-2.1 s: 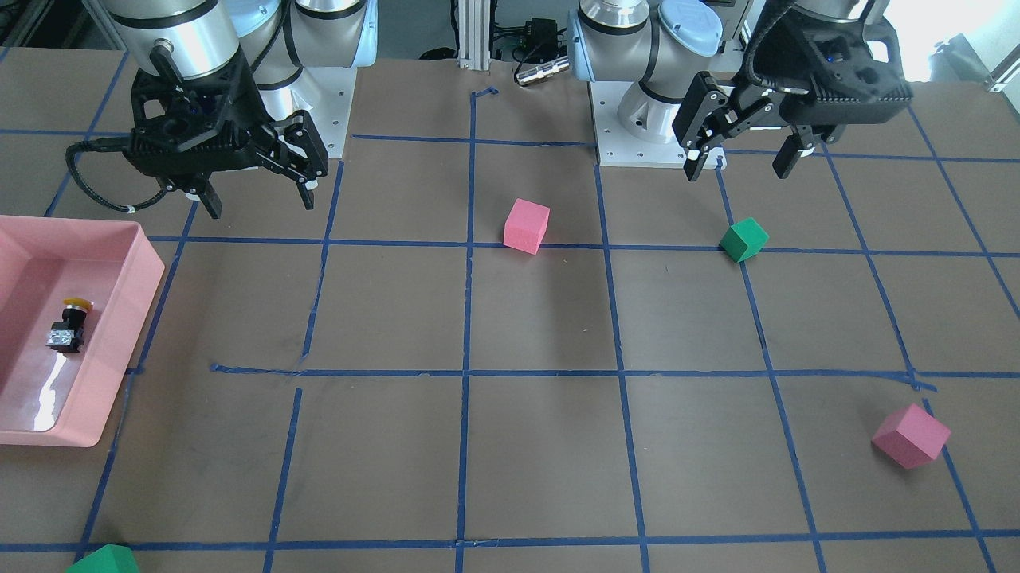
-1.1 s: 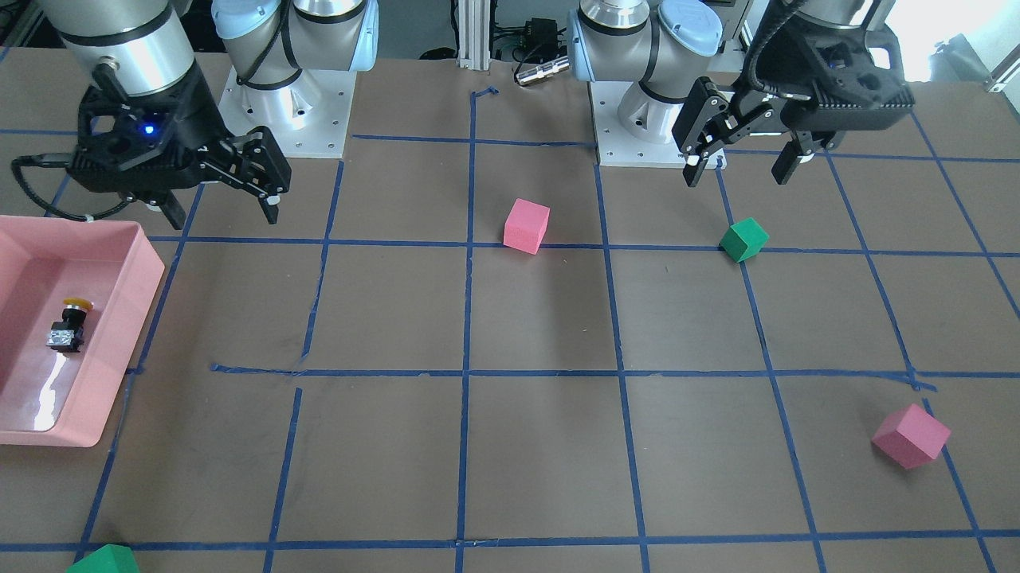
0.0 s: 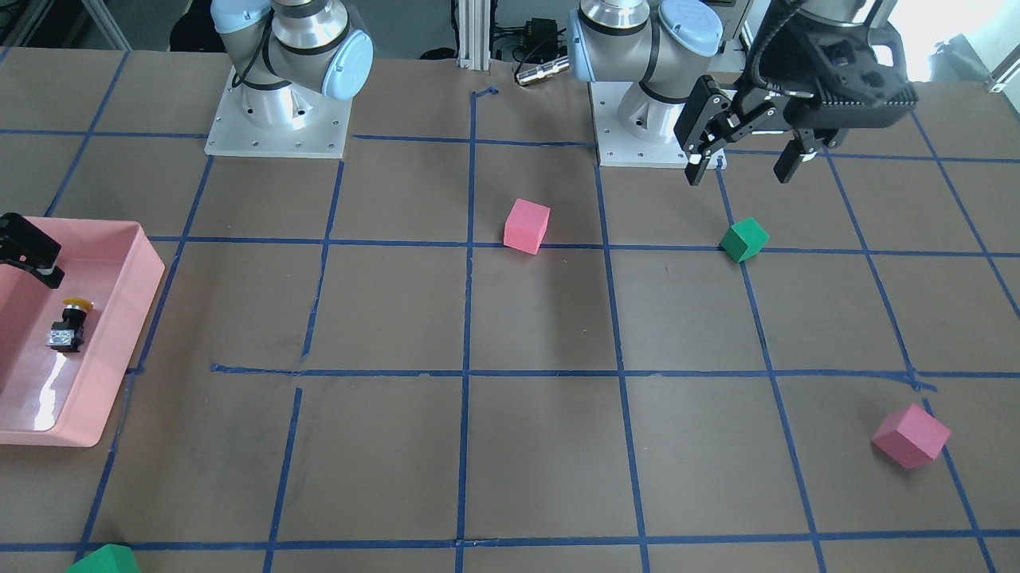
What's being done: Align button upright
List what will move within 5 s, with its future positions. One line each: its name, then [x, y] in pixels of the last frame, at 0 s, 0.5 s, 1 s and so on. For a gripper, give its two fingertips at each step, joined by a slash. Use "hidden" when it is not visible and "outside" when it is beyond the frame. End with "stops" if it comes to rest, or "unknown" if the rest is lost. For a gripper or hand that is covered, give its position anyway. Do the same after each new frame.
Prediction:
robot's right gripper: [57, 282]/outside [27, 321]/outside [30, 329]/outside [36, 332]/outside [55, 350]/outside [75, 350]/[16, 348] [81, 351]/[23, 349] [79, 351]/[21, 349] [84, 341]/[26, 339] [97, 334]/[42, 333] [92, 332]/[49, 331]

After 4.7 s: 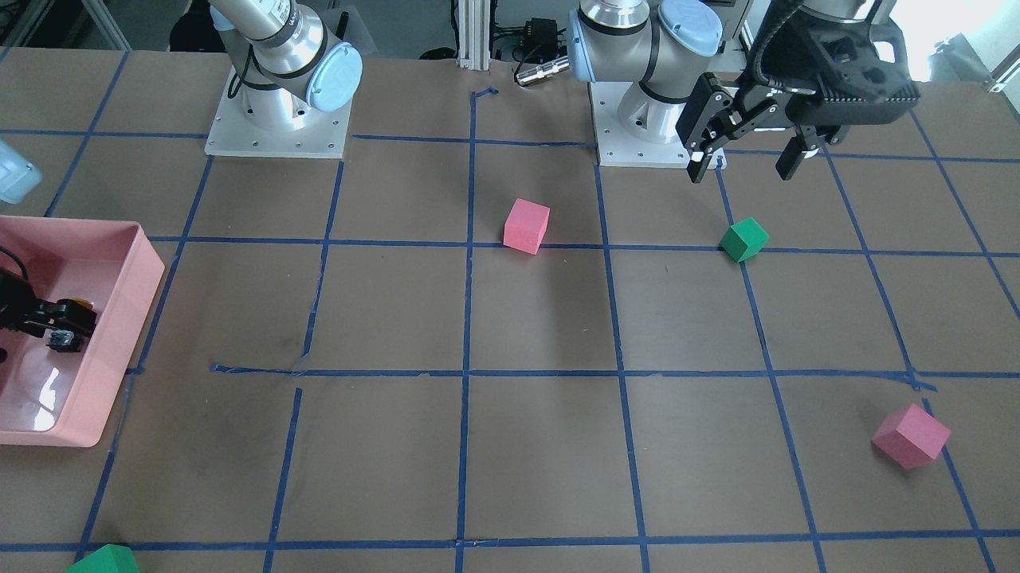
yellow-capped black push button: [69, 326] [63, 326] [39, 322] [47, 322] [162, 336] [276, 350] hidden hidden hidden hidden [481, 368]
robot's right gripper: [98, 333]/[44, 332] [84, 332]/[57, 332] [64, 331]/[36, 330] [29, 327]/outside [72, 327]/[37, 328] [272, 344]/[240, 345] [449, 372]/[421, 372] [486, 370]/[459, 370] [492, 367]/[466, 368] [493, 367]/[465, 367] [504, 352]/[446, 355]

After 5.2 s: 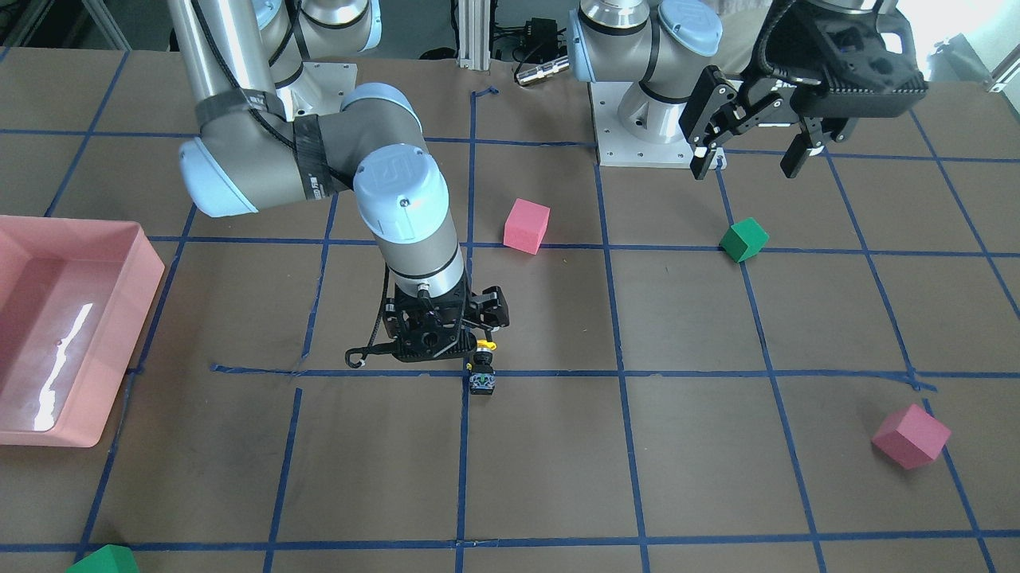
robot's left gripper: [781, 173]/[698, 175] [784, 187]/[700, 189] [734, 224]/[650, 221] [696, 240]/[613, 234] [647, 262]/[569, 258] [580, 301]/[513, 299] [538, 315]/[476, 314] [513, 333]/[455, 335] [503, 348]/[452, 347] [501, 353]/[456, 350] [490, 358]/[465, 356]
robot's right gripper: [484, 332]/[422, 339] [358, 257]/[283, 260] [290, 177]/[208, 177] [280, 179]/[196, 179] [279, 183]/[194, 182] stops

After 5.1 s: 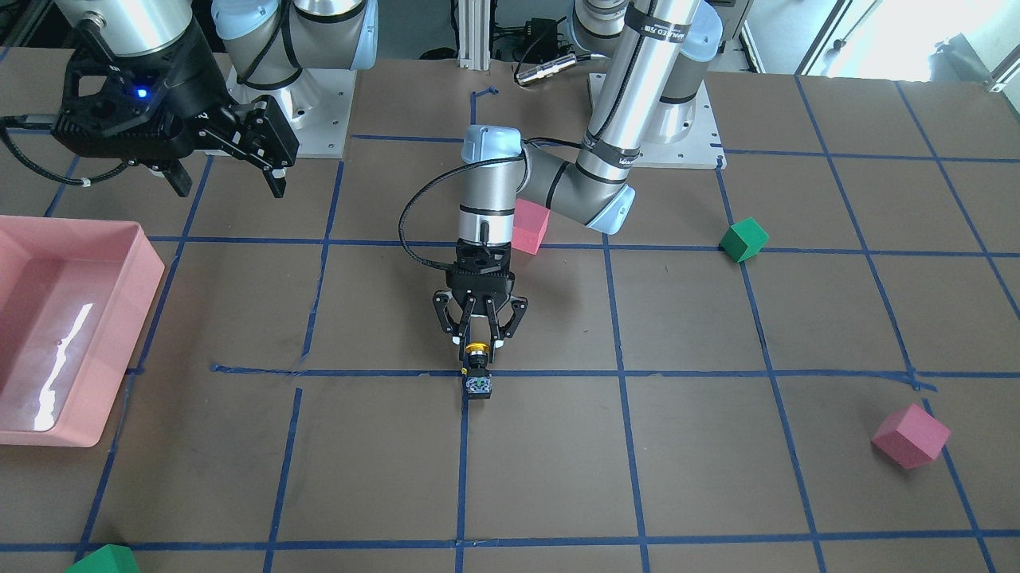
yellow-capped black push button: [477, 371] [493, 372] [507, 373] [488, 377] [474, 374] [469, 372] stops
robot's left gripper: [489, 360]/[464, 358] [512, 375]/[485, 375] [510, 350]/[485, 359] [489, 359]/[473, 377] [471, 359]/[459, 380] [471, 350]/[460, 372] [468, 350]/[458, 372] [463, 347]/[452, 369] [474, 333]/[448, 379] [515, 325]/[477, 368] [602, 254]/[536, 269]

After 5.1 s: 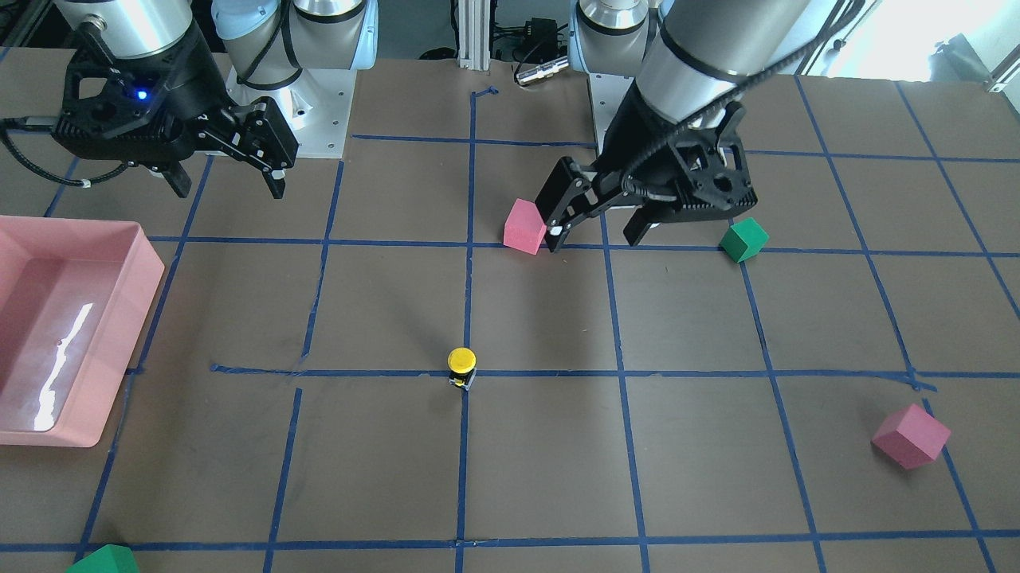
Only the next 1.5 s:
robot's left gripper: [624, 240]/[552, 248] [687, 186]/[603, 181] [706, 176]/[621, 168] [714, 174]/[628, 168]

